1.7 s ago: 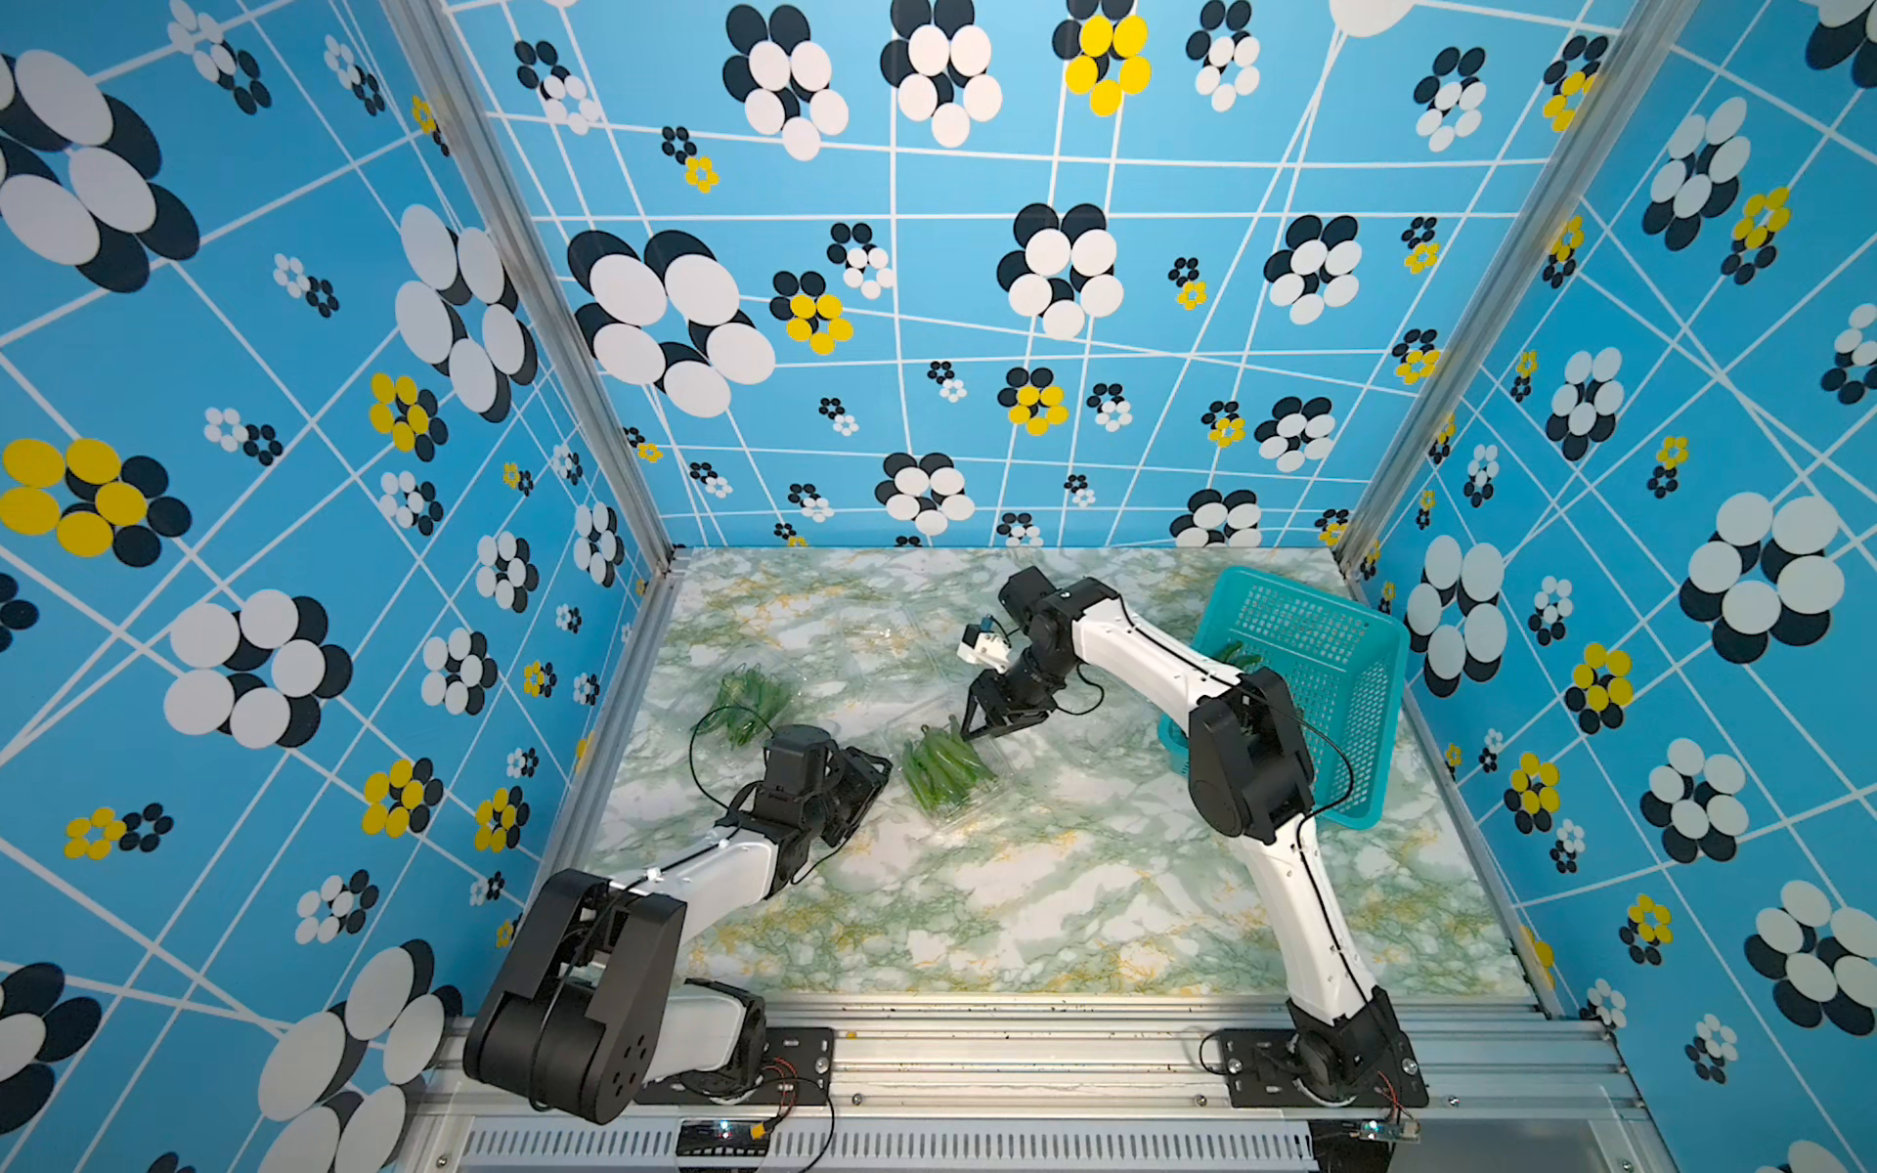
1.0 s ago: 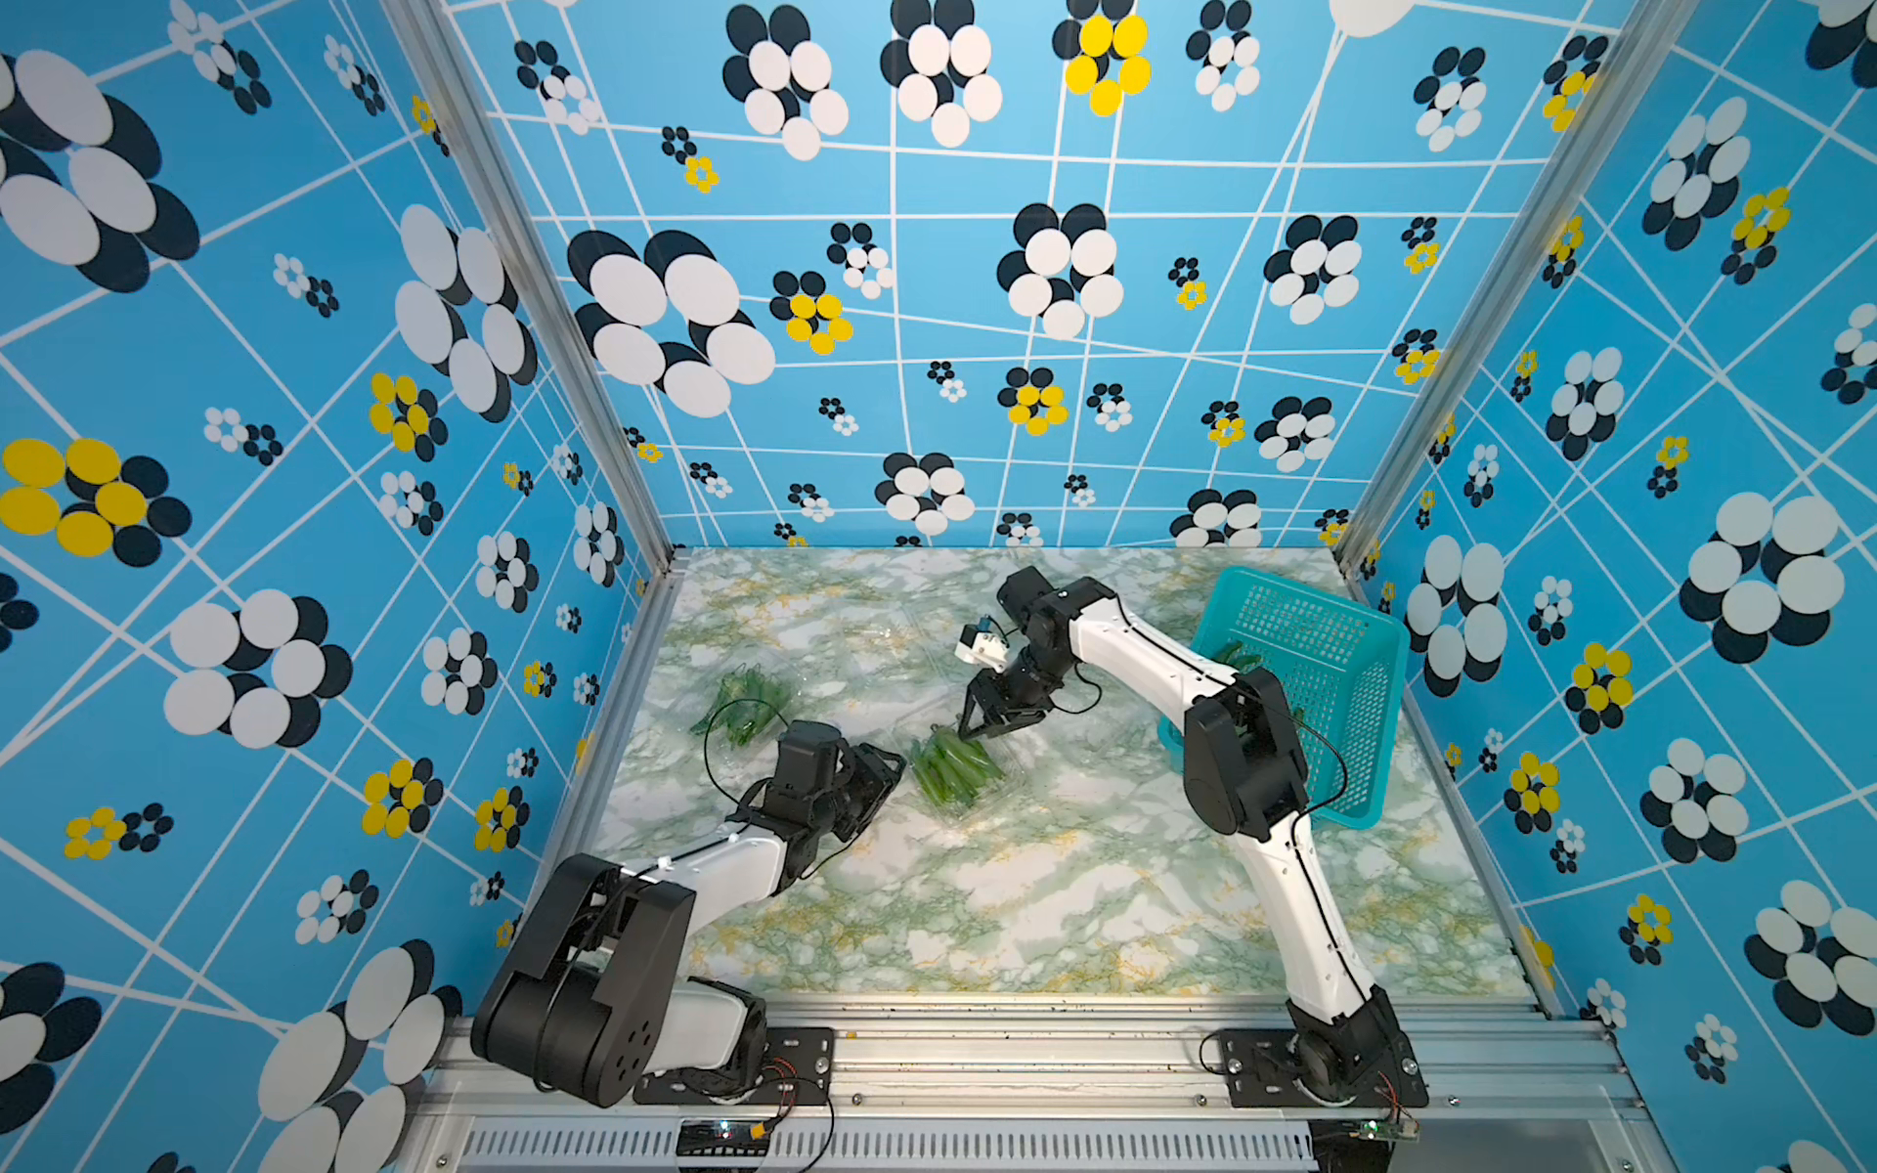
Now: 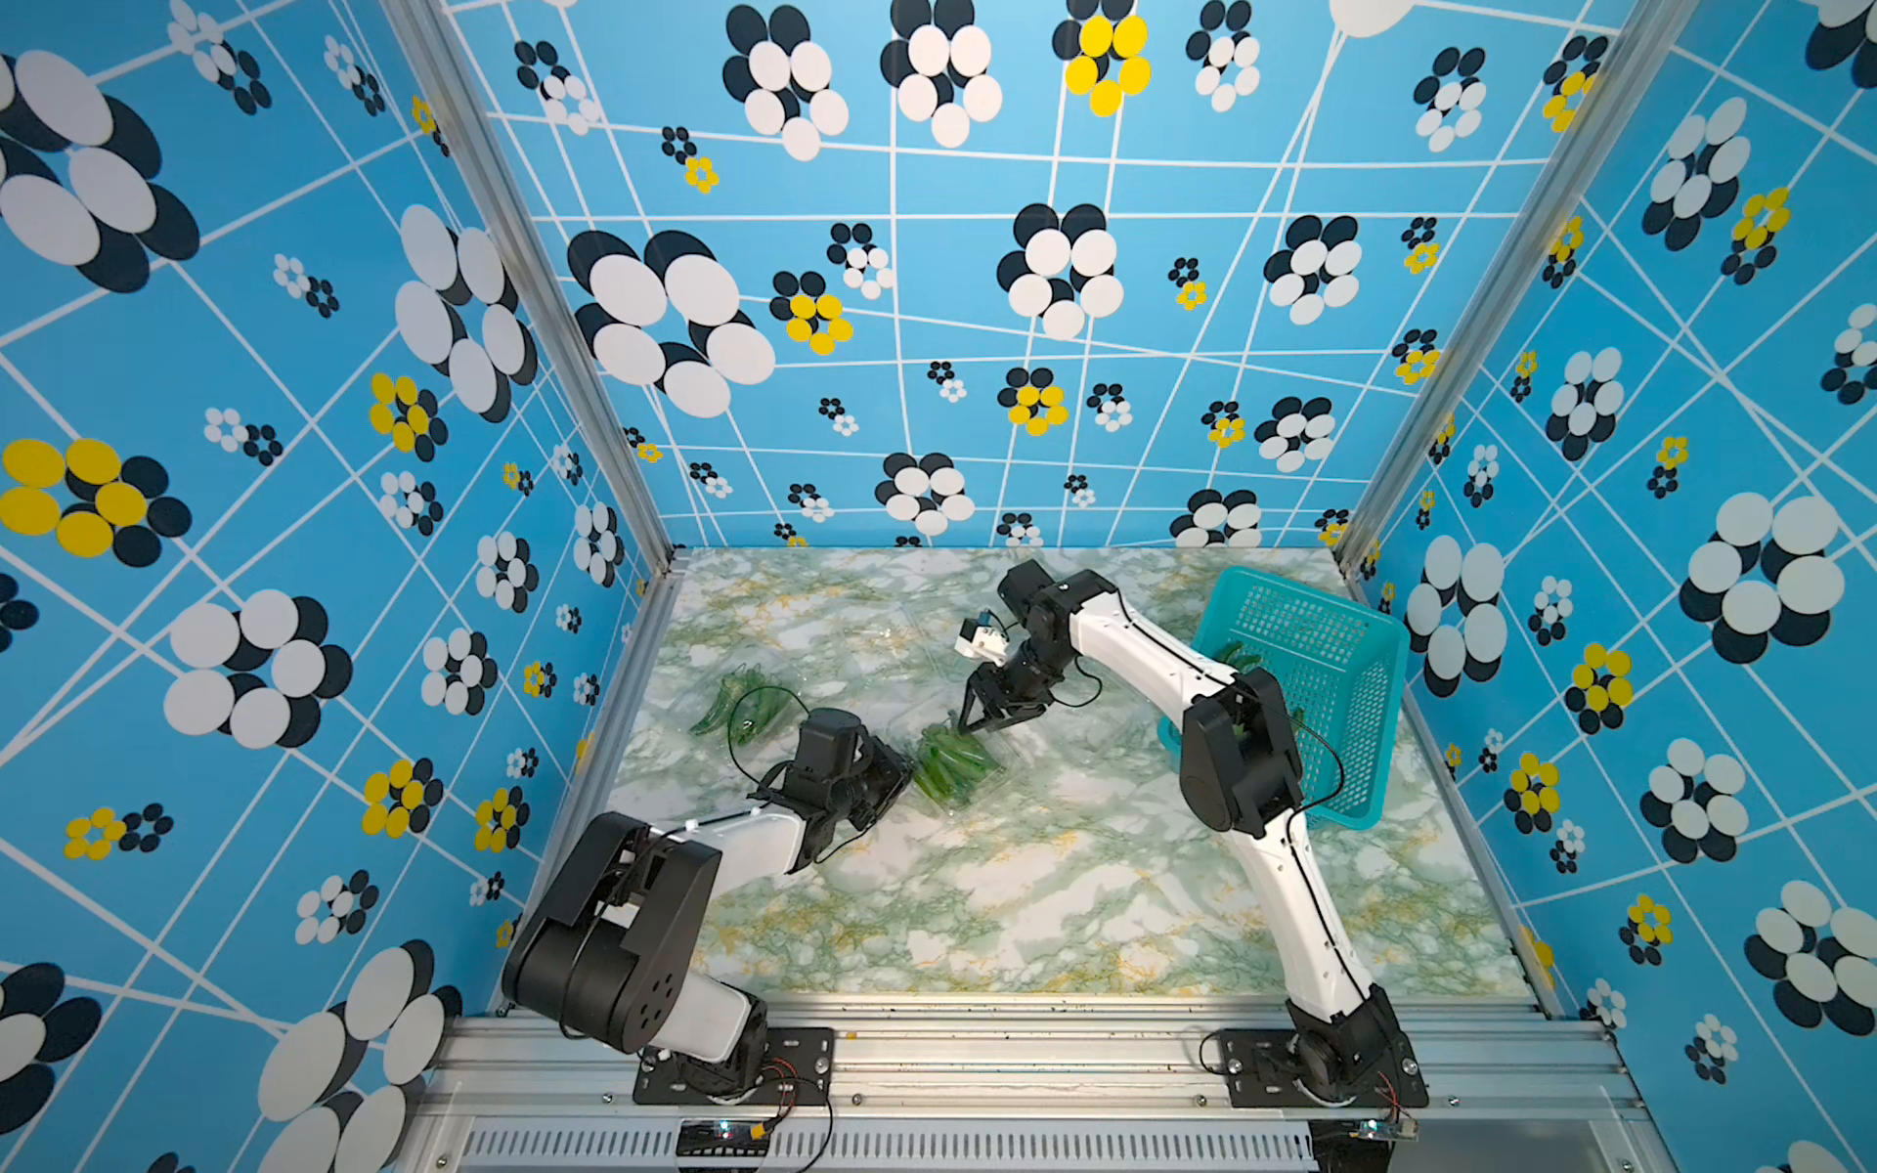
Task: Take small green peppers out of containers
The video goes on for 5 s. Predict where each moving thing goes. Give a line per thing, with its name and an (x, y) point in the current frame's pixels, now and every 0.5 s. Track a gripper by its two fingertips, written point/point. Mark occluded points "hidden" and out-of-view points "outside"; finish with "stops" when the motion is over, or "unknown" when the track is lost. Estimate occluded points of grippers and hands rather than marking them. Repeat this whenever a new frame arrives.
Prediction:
right gripper: (959, 727)/(971, 730) (990, 667)/(1004, 676) (964, 697)/(982, 713) (929, 753)/(951, 772) (913, 773)/(938, 796) (906, 774)/(932, 798) (904, 777)/(928, 800) (903, 775)/(927, 798) (906, 754)/(930, 777) (948, 699)/(967, 725) (1003, 642)/(1019, 669)

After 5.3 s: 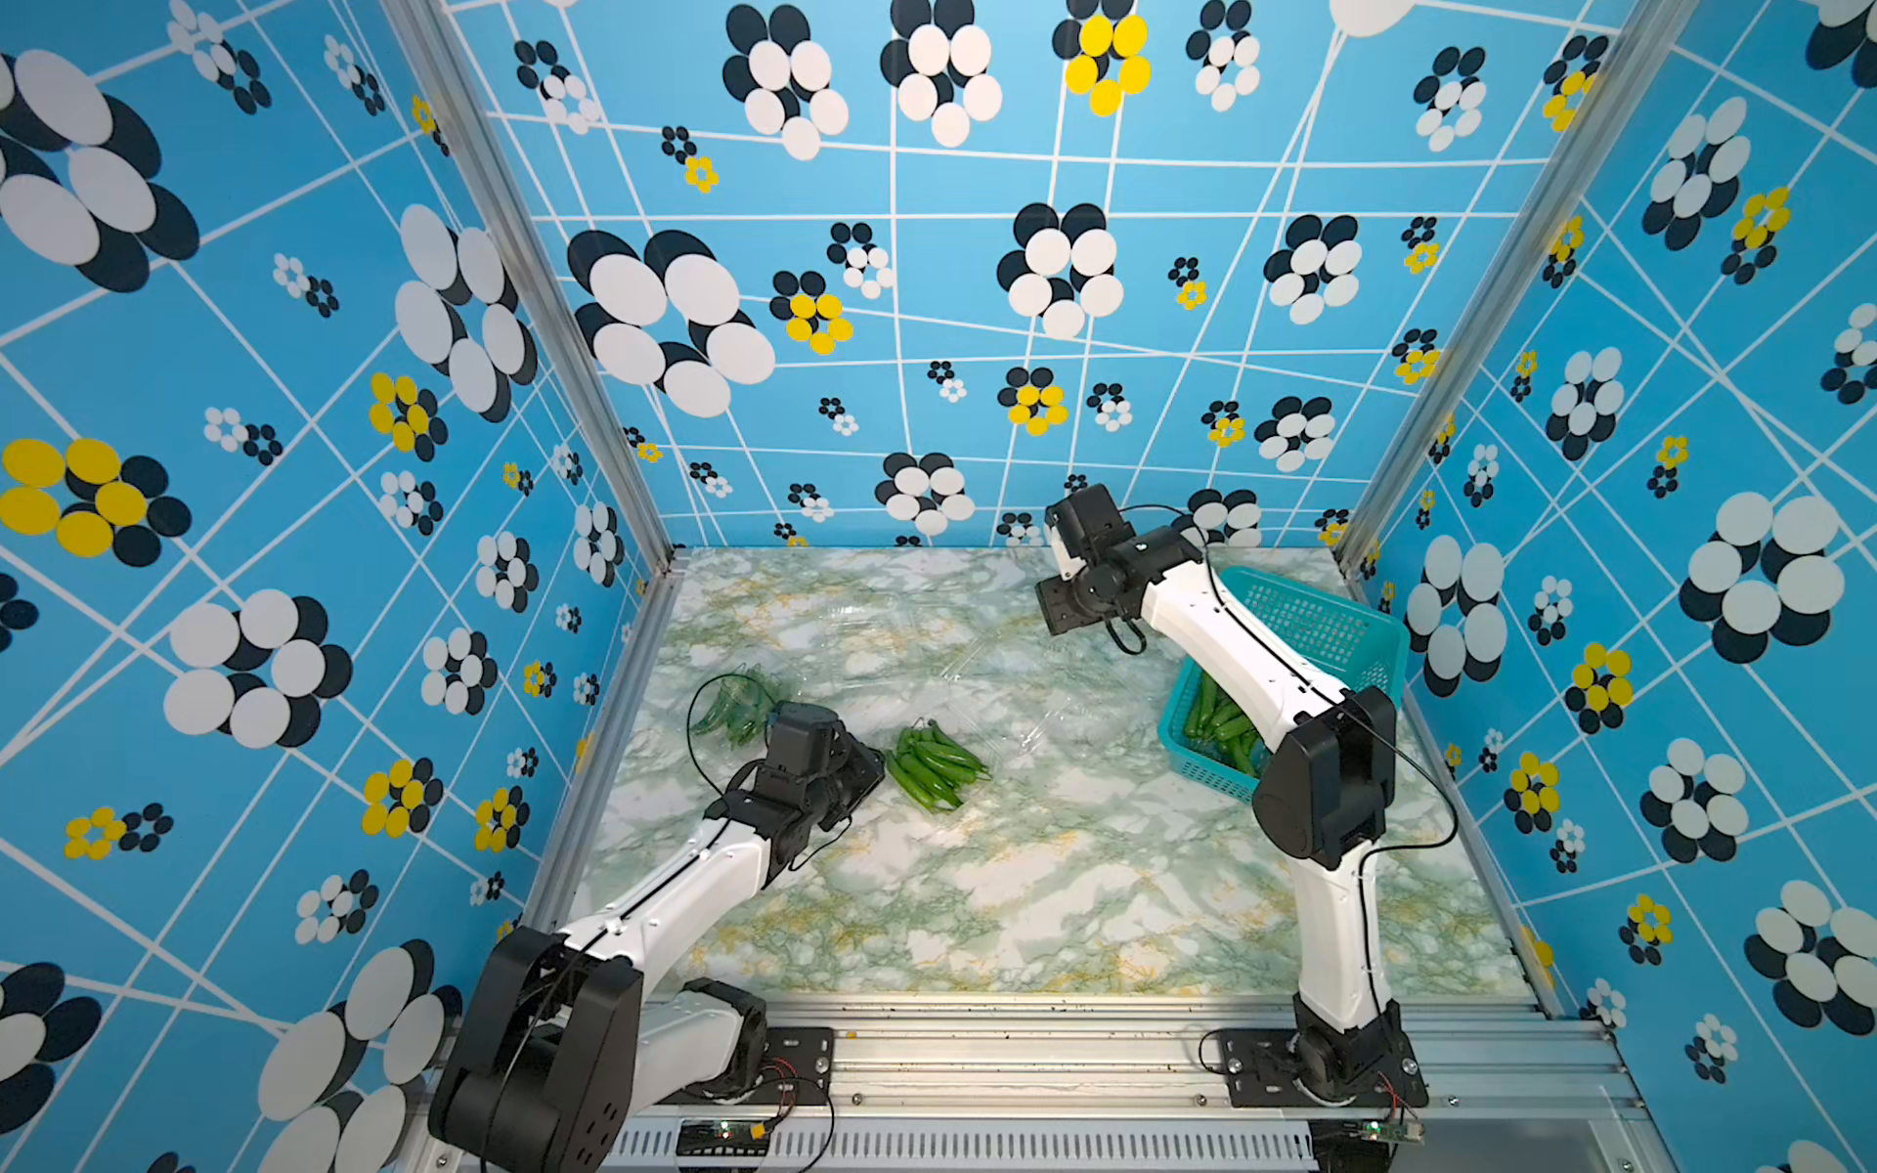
small green pepper: (947, 748) hidden hidden hidden hidden hidden (921, 713) (1101, 630) (1176, 651) (1213, 702) (1220, 713)
left gripper: (883, 754)/(883, 774) (876, 760)/(876, 780) (869, 767)/(869, 785) (868, 775)/(868, 793) (871, 779)/(871, 795) (871, 780)/(871, 795) (876, 771)/(876, 788) (980, 700)/(975, 723) (1031, 687)/(1025, 710) (1061, 691)/(1055, 715) (994, 704)/(990, 727)
right gripper: (1041, 607)/(1056, 633) (989, 678)/(1009, 704) (937, 748)/(962, 775) (923, 766)/(951, 794) (919, 773)/(943, 799) (918, 774)/(942, 801) (927, 741)/(948, 765) (1096, 660)/(1110, 684) (1157, 657)/(1170, 681) (1180, 677)/(1195, 700) (1121, 680)/(1141, 702)

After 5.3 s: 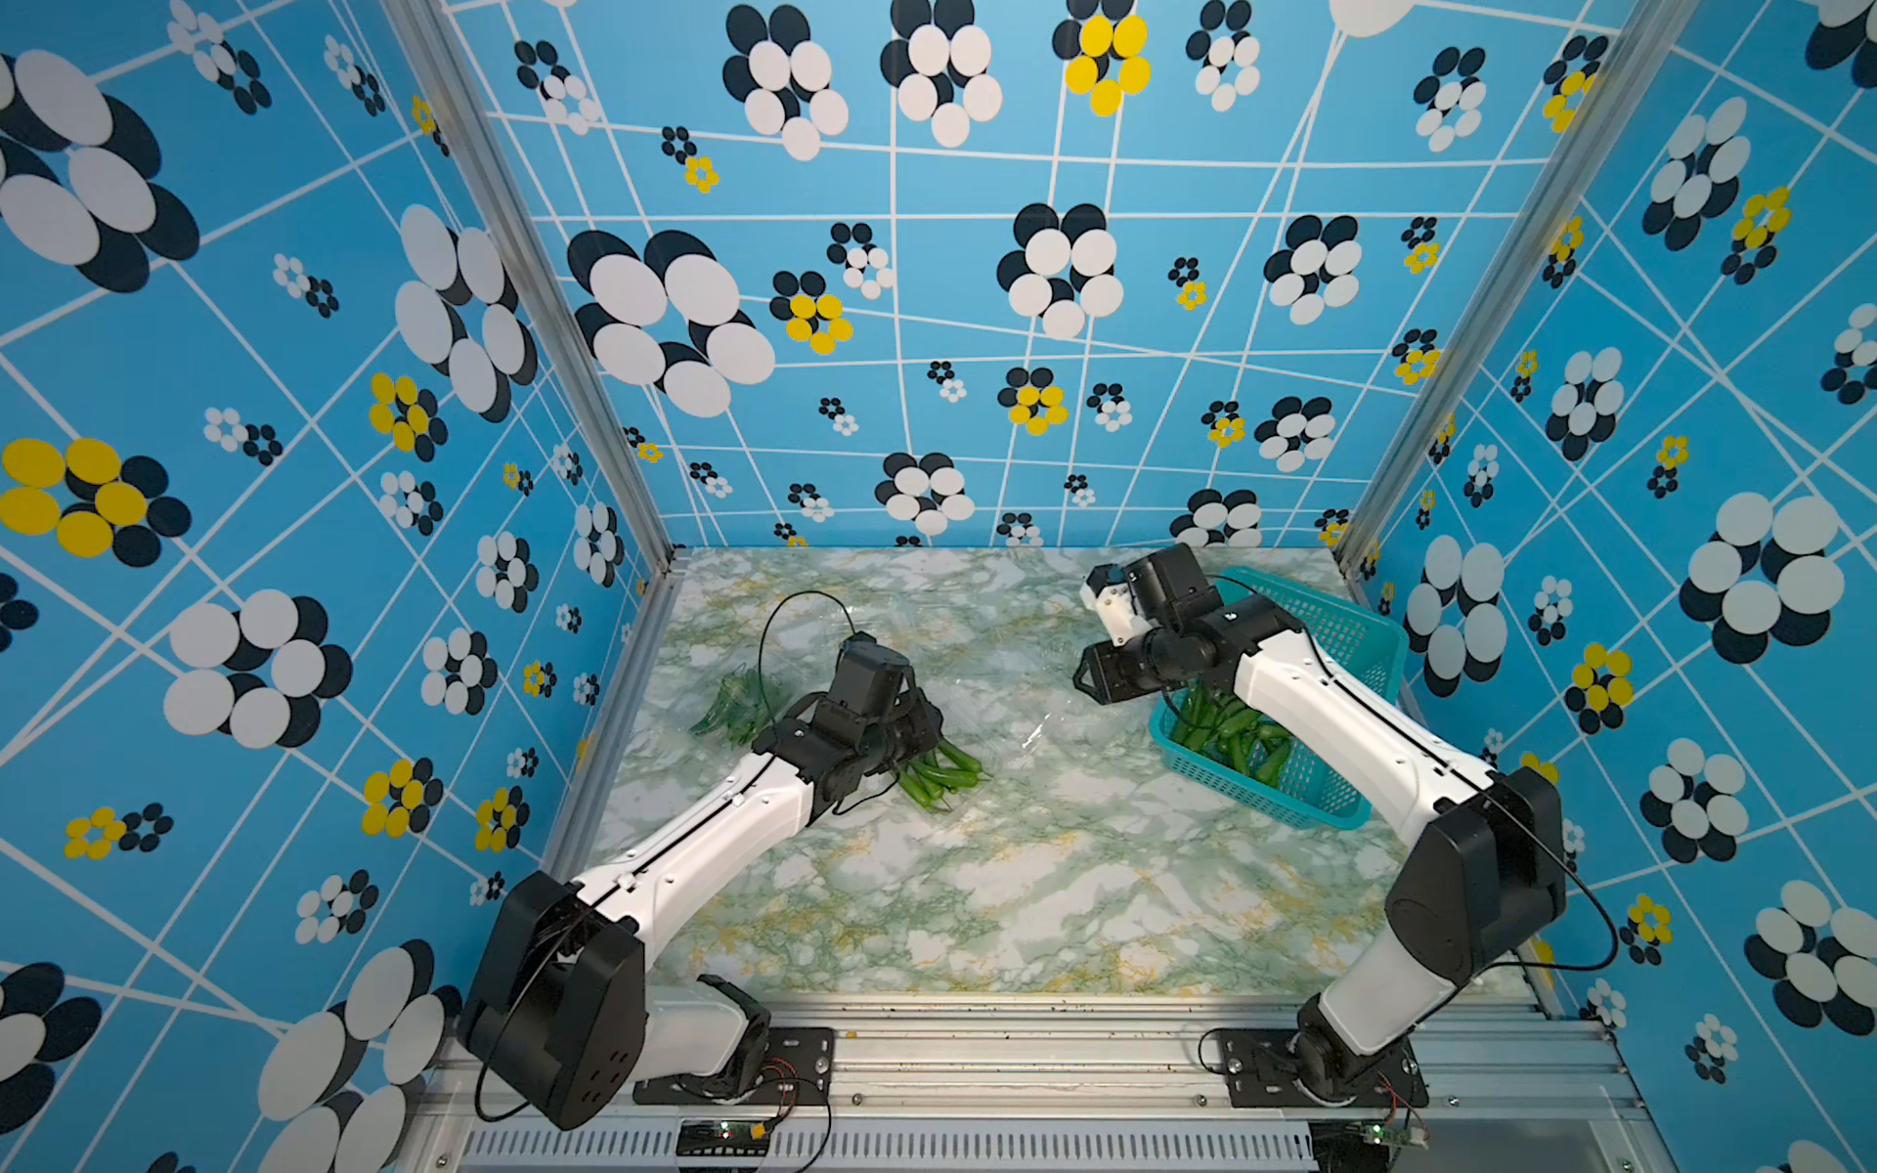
small green pepper: (942, 765) (935, 762) (927, 762) (929, 762) (973, 751) (1081, 721) (1189, 692) (1223, 689) hidden hidden hidden
left gripper: (938, 713)/(935, 736) (892, 748)/(892, 771) (889, 760)/(889, 780) (890, 760)/(890, 782) (926, 749)/(925, 773) (1010, 723)/(1009, 748) (1095, 697)/(1093, 723) (1106, 686)/(1103, 713) (1001, 697)/(998, 724) (898, 745)/(893, 771) (886, 761)/(884, 784)
right gripper: (1073, 680)/(1097, 701) (942, 760)/(962, 783) (933, 771)/(950, 792) (938, 768)/(956, 788) (983, 754)/(1000, 775) (1085, 727)/(1101, 746) (1188, 700)/(1203, 718) (1212, 699)/(1231, 722) (1143, 699)/(1167, 720) (983, 730)/(1006, 751) (955, 745)/(977, 767)

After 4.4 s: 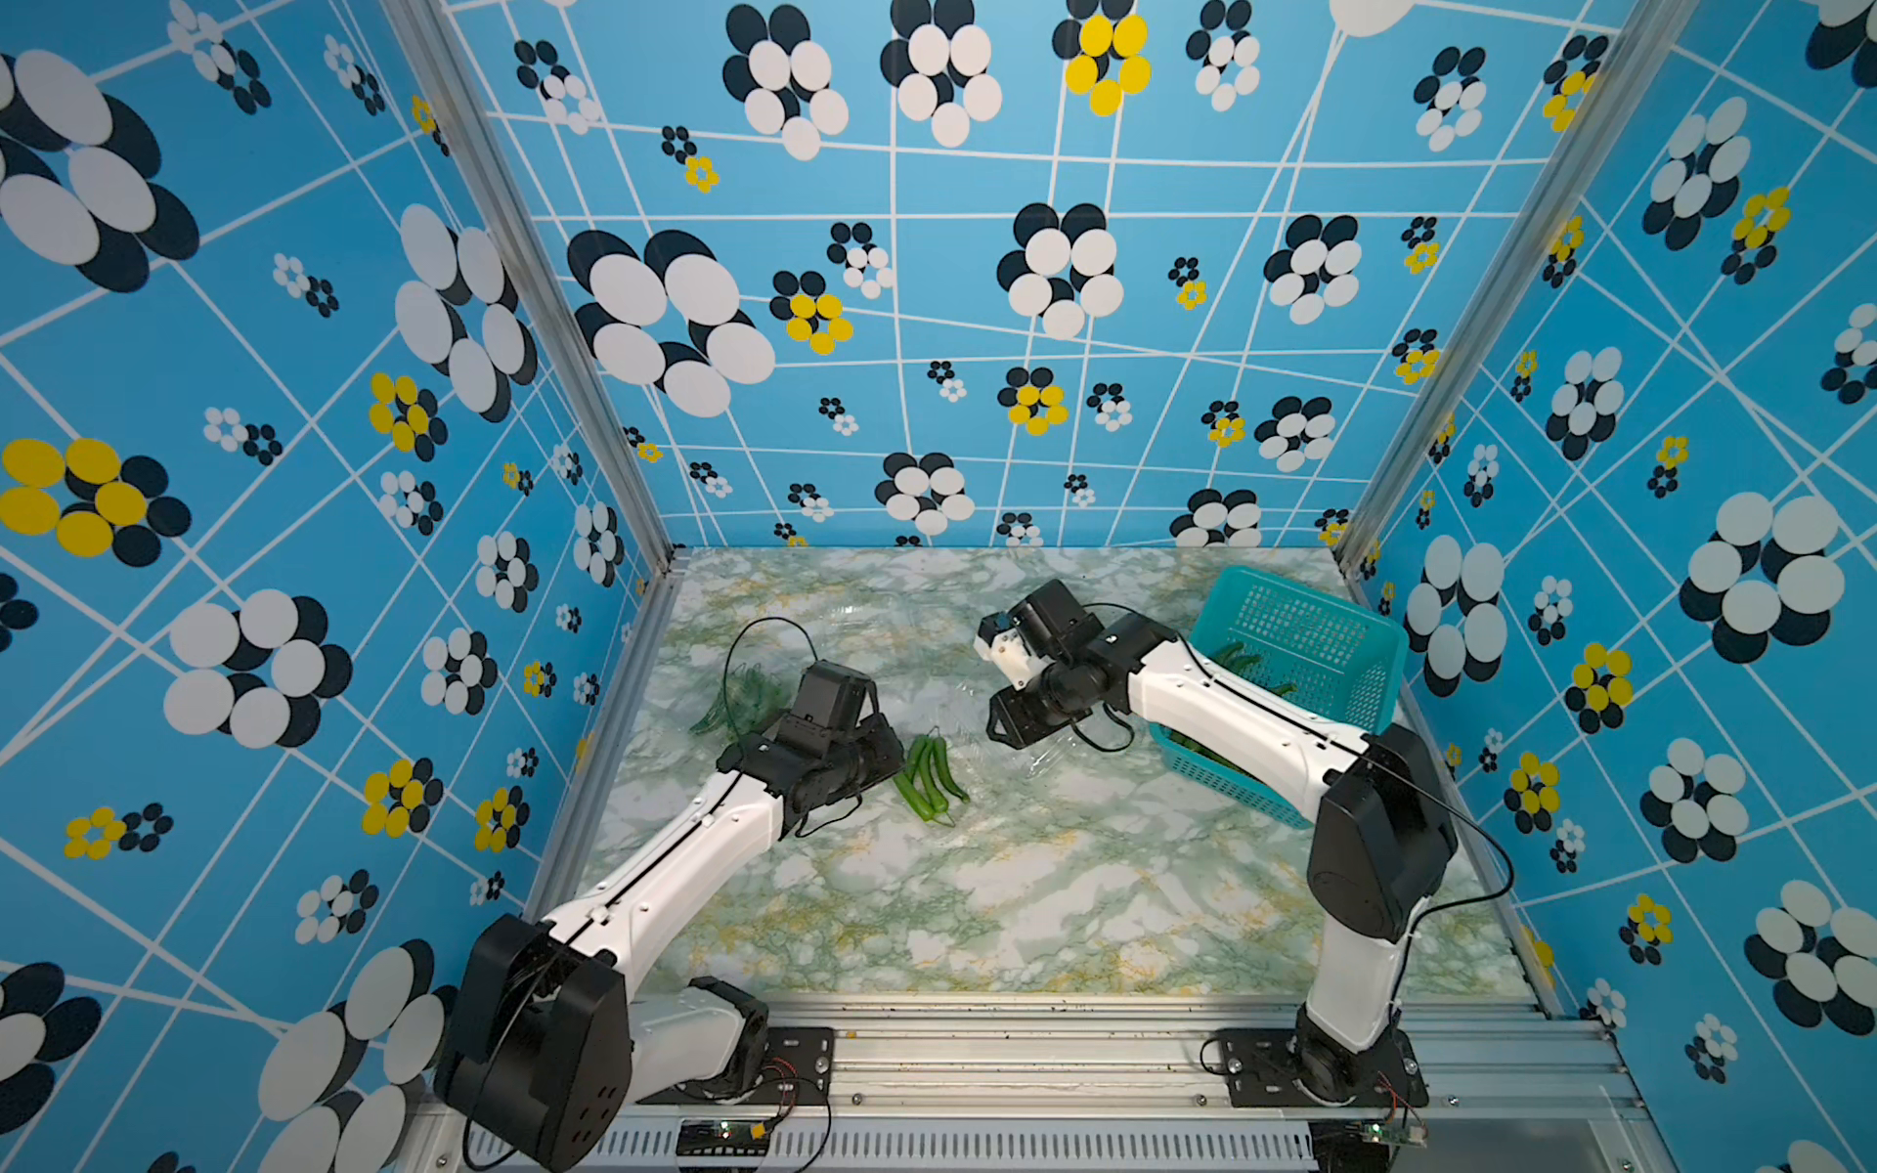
small green pepper: (930, 774) (928, 773) (927, 771) (925, 771) (925, 761) (978, 673) (1193, 661) (1244, 704) hidden hidden (1244, 704)
left gripper: (900, 742)/(895, 768) (889, 758)/(886, 782) (877, 774)/(877, 795) (879, 774)/(877, 795) (880, 774)/(877, 795) (915, 734)/(910, 760) (1074, 682)/(1068, 708) (1125, 686)/(1120, 716) (1057, 686)/(1053, 716) (929, 734)/(923, 760) (891, 753)/(887, 778)
right gripper: (988, 727)/(1012, 748) (961, 742)/(983, 764) (933, 757)/(953, 780) (933, 758)/(951, 782) (937, 752)/(955, 774) (1002, 686)/(1018, 709) (1194, 679)/(1206, 700) (1222, 705)/(1241, 729) (1147, 694)/(1167, 719) (1009, 713)/(1032, 731) (946, 755)/(969, 774)

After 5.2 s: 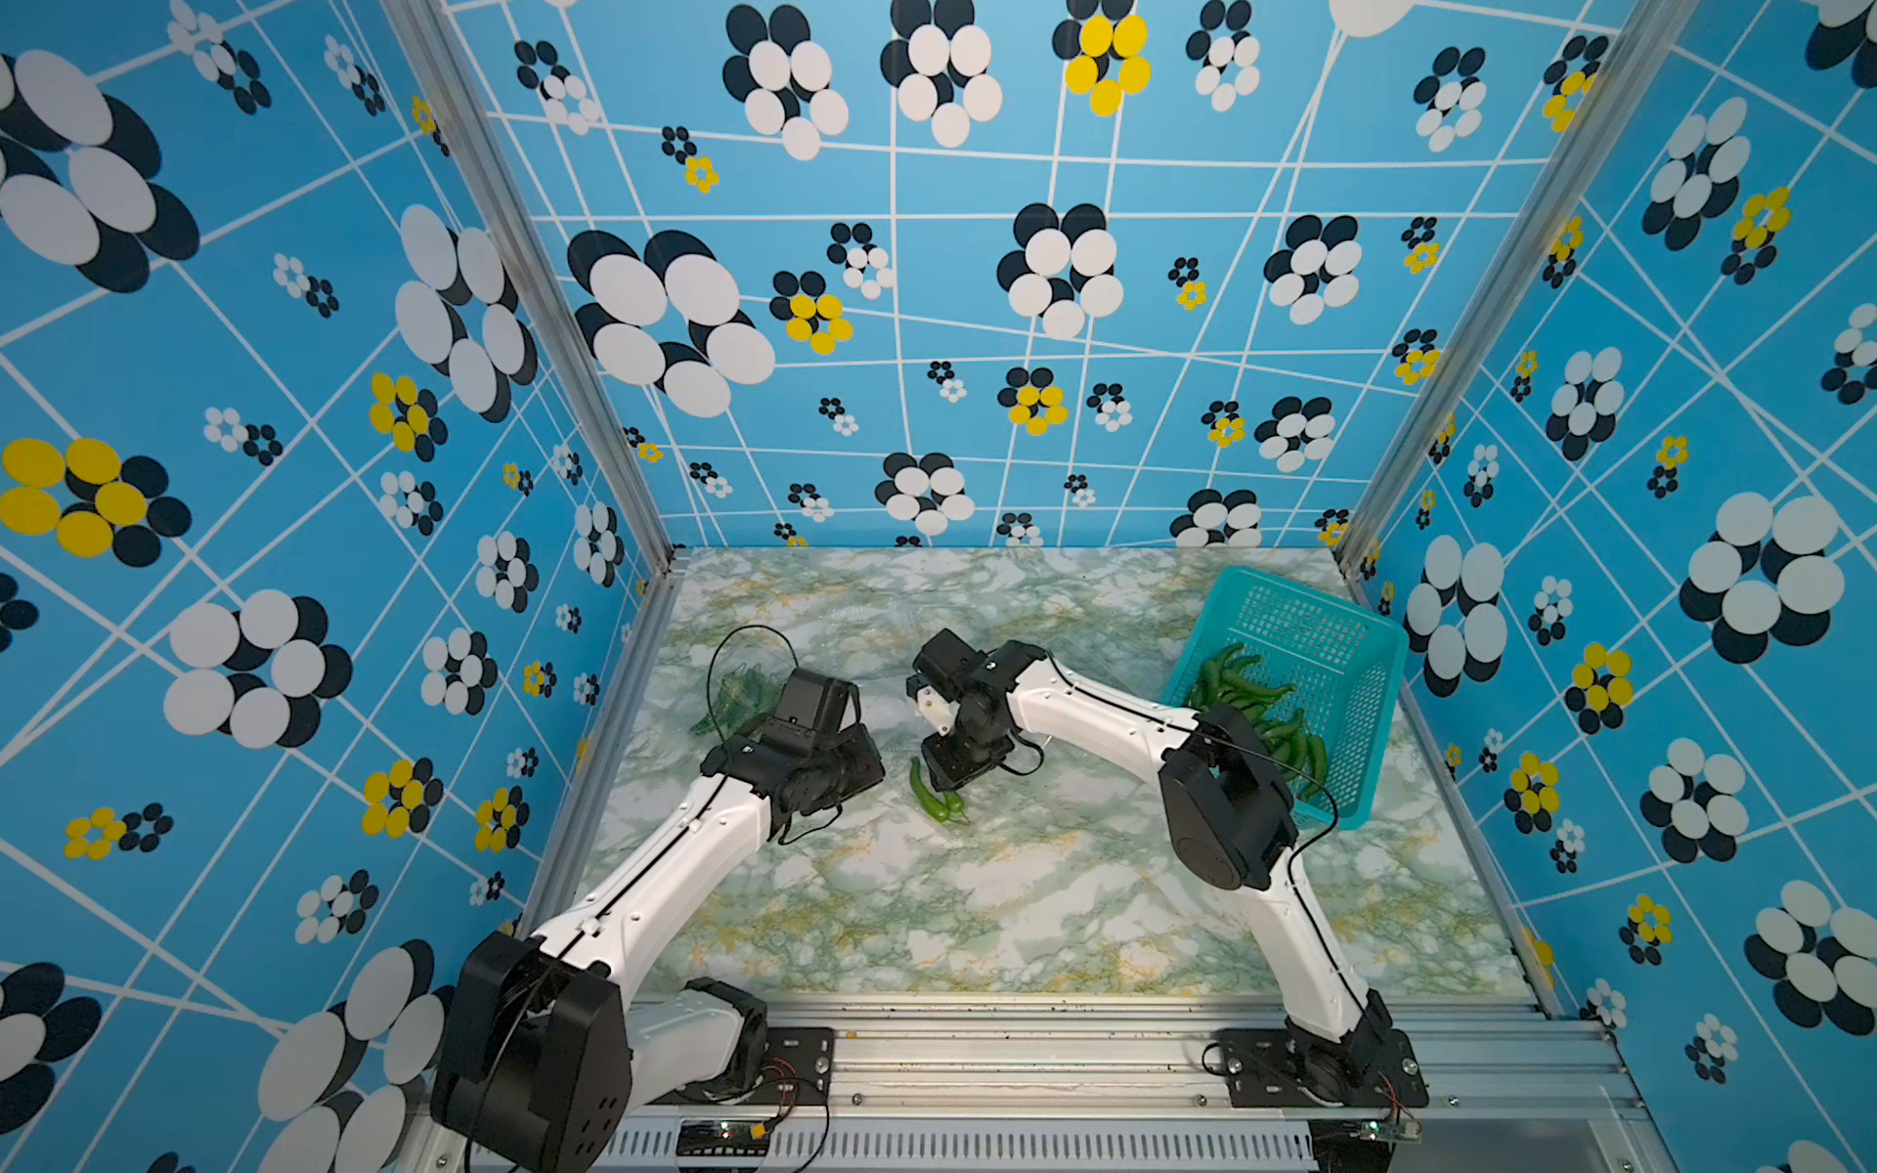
clear plastic clamshell container: (982, 754) (982, 754) (982, 754) (982, 754) (982, 754) (982, 754) (982, 754) (982, 758) (982, 762) (1000, 781) (1017, 800)
small green pepper: (930, 792) (933, 792) (938, 786) (974, 695) (1244, 686) (1267, 745) stops
left gripper: (880, 760)/(877, 783) (883, 757)/(880, 780) (887, 752)/(884, 776) (906, 730)/(900, 754) (1067, 677)/(1062, 704) (1150, 692)/(1144, 721) (1027, 672)/(1021, 698) (864, 657)/(842, 695) (701, 642)/(663, 692) (732, 642)/(685, 685) (762, 642)/(708, 679)
right gripper: (924, 771)/(947, 792) (927, 777)/(947, 798) (934, 765)/(951, 786) (997, 680)/(1012, 701) (1244, 663)/(1255, 686) (1252, 724)/(1273, 745) (1229, 707)/(1249, 727) (1027, 751)/(1051, 767) (824, 795)/(853, 806) (863, 799)/(888, 810) (901, 803)/(923, 814)

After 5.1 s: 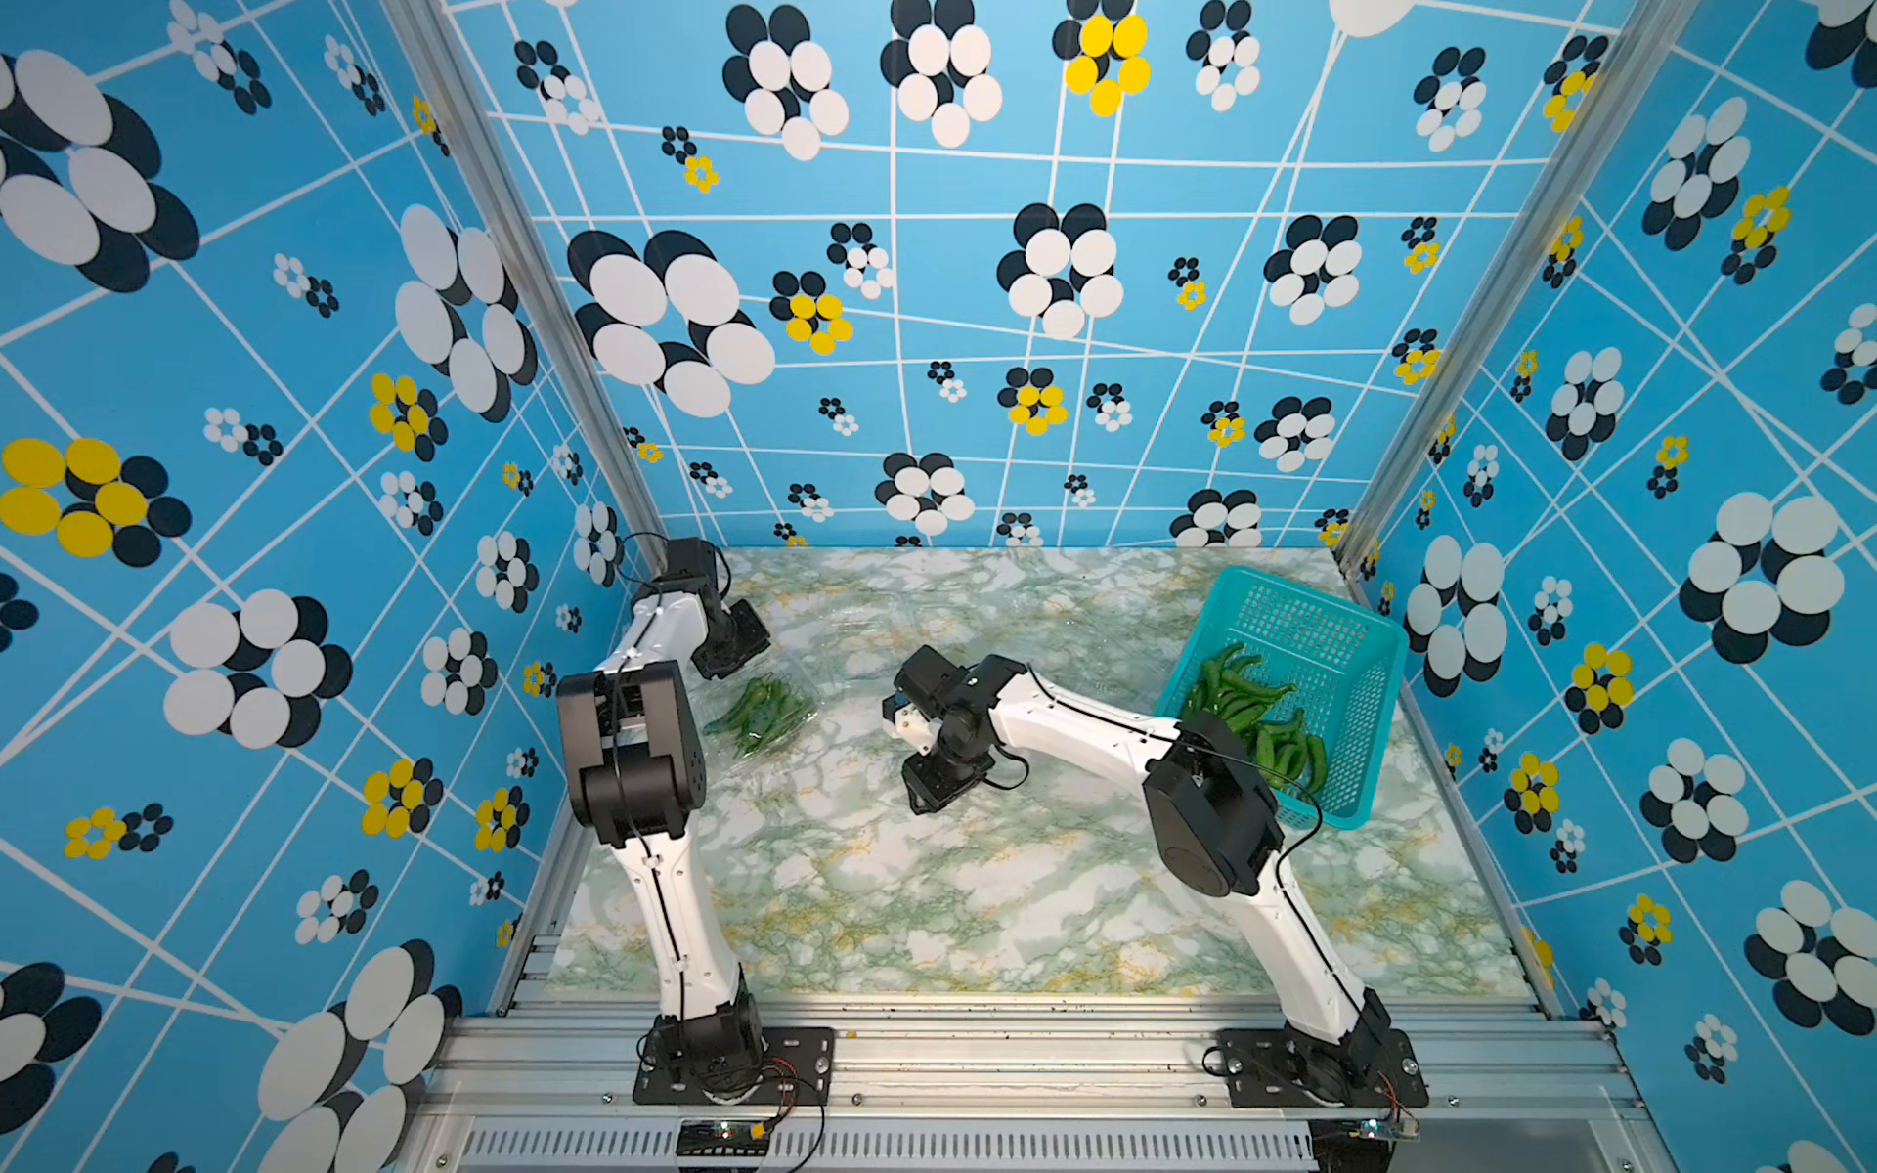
clear plastic container of green peppers: (762, 716) (789, 752) (799, 767) (804, 774) (804, 774) (805, 774) (816, 765) (848, 735) (902, 720) (924, 723) (927, 724)
left gripper: (768, 642)/(713, 677) (822, 672)/(769, 699) (802, 704)/(757, 738) (768, 735)/(730, 778) (754, 762)/(716, 813) (744, 782)/(705, 840) (759, 772)/(717, 826) (801, 734)/(753, 776) (861, 720)/(809, 742) (872, 721)/(821, 738) (863, 745)/(813, 772)
right gripper: (909, 804)/(930, 815) (951, 769)/(966, 779) (935, 736)/(950, 745) (906, 713)/(921, 721) (877, 727)/(892, 736) (853, 738)/(868, 747) (862, 729)/(876, 738) (918, 695)/(932, 702) (930, 684)/(945, 690) stops

